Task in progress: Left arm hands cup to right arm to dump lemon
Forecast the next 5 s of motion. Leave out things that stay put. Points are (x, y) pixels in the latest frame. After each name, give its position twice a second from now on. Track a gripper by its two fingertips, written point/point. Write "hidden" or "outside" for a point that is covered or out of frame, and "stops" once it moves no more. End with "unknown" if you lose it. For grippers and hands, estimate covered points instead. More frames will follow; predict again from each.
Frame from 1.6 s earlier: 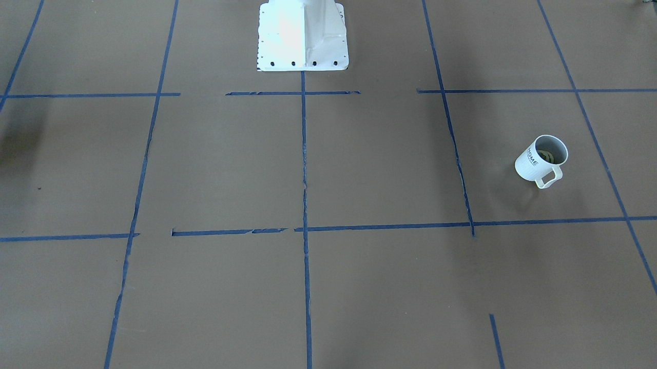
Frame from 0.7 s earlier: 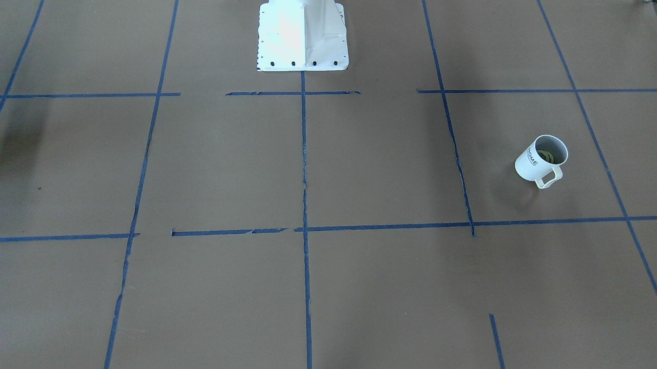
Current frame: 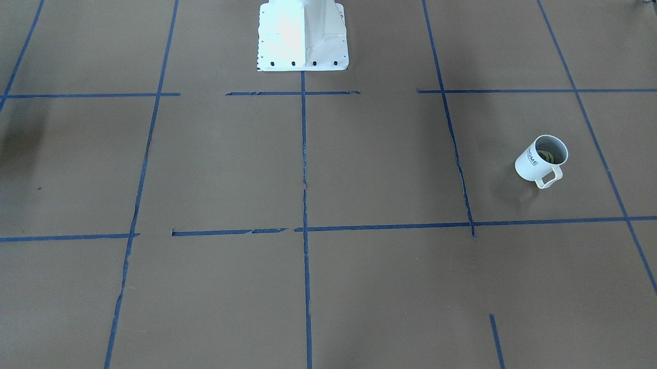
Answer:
white mug: (541, 160) (541, 160) (541, 160) (541, 160) (541, 160) (540, 161) (539, 160) (534, 157) (508, 170) (479, 183) (442, 192)
yellow-green lemon: (545, 157) (545, 157) (545, 157) (545, 157) hidden hidden hidden hidden hidden (462, 191) (439, 192)
robot's left gripper: outside (633, 119)/(596, 119) (597, 139)/(563, 141) (593, 149)/(559, 152) (583, 153)/(550, 156) (571, 155)/(555, 156) (559, 152)/(557, 153) (557, 149)/(555, 149) (543, 163)/(541, 163) (511, 176)/(510, 177) (461, 185)/(459, 185)
robot's right gripper: outside outside outside outside outside outside outside outside outside (65, 190)/(23, 222) (150, 185)/(116, 219)

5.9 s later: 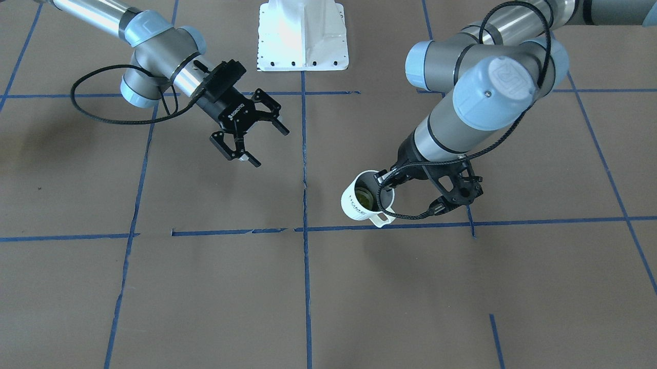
white mug: (366, 198) (332, 176) (309, 155) (306, 145) (303, 134) (305, 135) (300, 144) (287, 158) (221, 191) (131, 189) (42, 187)
yellow-green lemon: (363, 198) (329, 178) (305, 157) hidden hidden hidden hidden (285, 161) (240, 194) hidden hidden
robot's left gripper: (388, 187)/(386, 187) (353, 168)/(351, 168) (329, 145)/(328, 146) (320, 128)/(318, 128) (318, 117)/(316, 117) (322, 116)/(313, 118) (357, 114)/(319, 125) (433, 149)/(397, 157) (528, 184)/(490, 183) (601, 183)/(561, 176) (624, 177)/(584, 168)
robot's right gripper: (288, 136)/(261, 166) (309, 126)/(284, 156) (311, 126)/(285, 155) (310, 126)/(285, 155) (310, 127)/(285, 155) (311, 129)/(288, 154) (308, 132)/(285, 156) (295, 150)/(270, 173) (235, 195)/(200, 215) (165, 212)/(126, 228) (56, 189)/(19, 205)

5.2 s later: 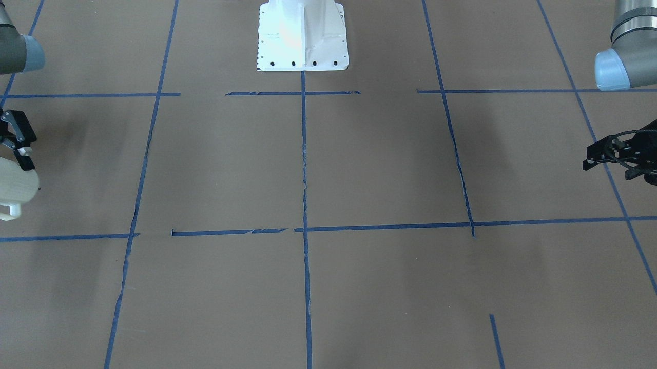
robot's right gripper: (26, 172)/outside outside outside outside outside outside outside outside outside outside outside

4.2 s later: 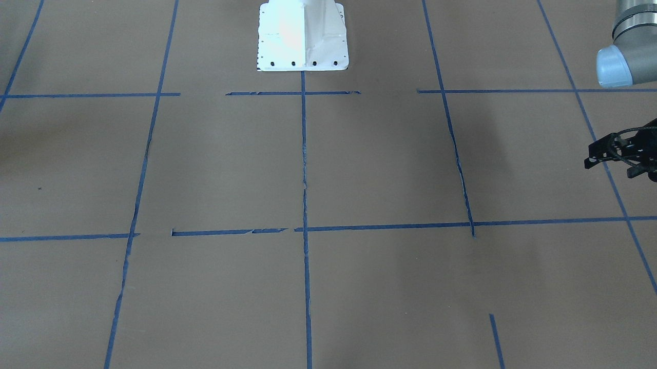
white mug: hidden hidden hidden hidden hidden hidden hidden (202, 238) (280, 209) (311, 196) (321, 189)
robot's left gripper: (626, 175)/(586, 166) (626, 174)/(587, 166) (626, 175)/(587, 166) (626, 174)/(587, 166) (626, 174)/(586, 165) (611, 179)/(570, 170) (550, 190)/(509, 182) (489, 186)/(447, 185) (428, 173)/(386, 176) (388, 162)/(352, 166) (377, 164)/(346, 169)
robot's right gripper: outside outside outside outside outside outside (90, 241)/(44, 266) (222, 228)/(185, 249) (301, 200)/(268, 217) (330, 183)/(298, 197) (335, 178)/(305, 192)

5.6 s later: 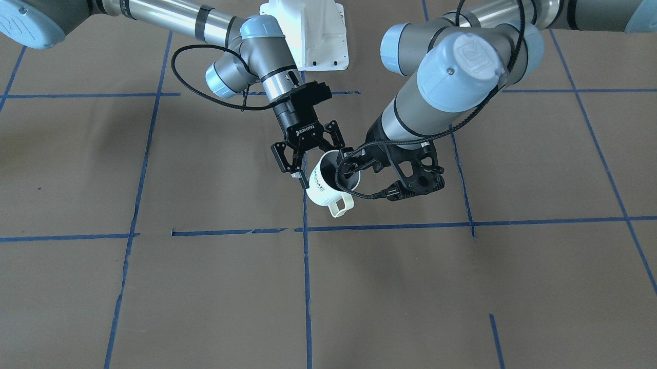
white mug: (333, 181) (334, 182) (354, 195) (389, 218) (424, 241) (471, 223) (523, 187) (555, 165) (555, 162) (555, 160) (549, 159)
robot's left gripper: (373, 169)/(346, 174) (367, 169)/(345, 174) (356, 173)/(354, 173) (362, 198)/(360, 199) (428, 236)/(426, 237) (512, 222)/(511, 222) (559, 181)/(557, 181) (588, 156)/(586, 156) (591, 154)/(589, 154) (576, 153)/(574, 153) (562, 152)/(561, 152)
robot's right gripper: (339, 175)/(309, 189) (339, 175)/(309, 189) (341, 169)/(306, 185) (341, 166)/(306, 182) (341, 166)/(306, 182) (329, 188)/(290, 205) (261, 229)/(216, 246) (138, 249)/(86, 264) (32, 241)/outside outside outside

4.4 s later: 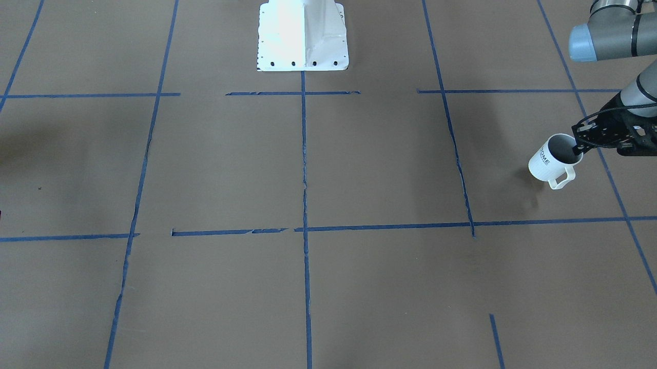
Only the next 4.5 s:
white mug: (555, 160) (550, 159) (545, 158) stops
robot's left gripper: (577, 153)/(576, 153) (563, 152)/(562, 152) (566, 151)/(552, 150) (625, 145)/(586, 139) outside outside outside stops

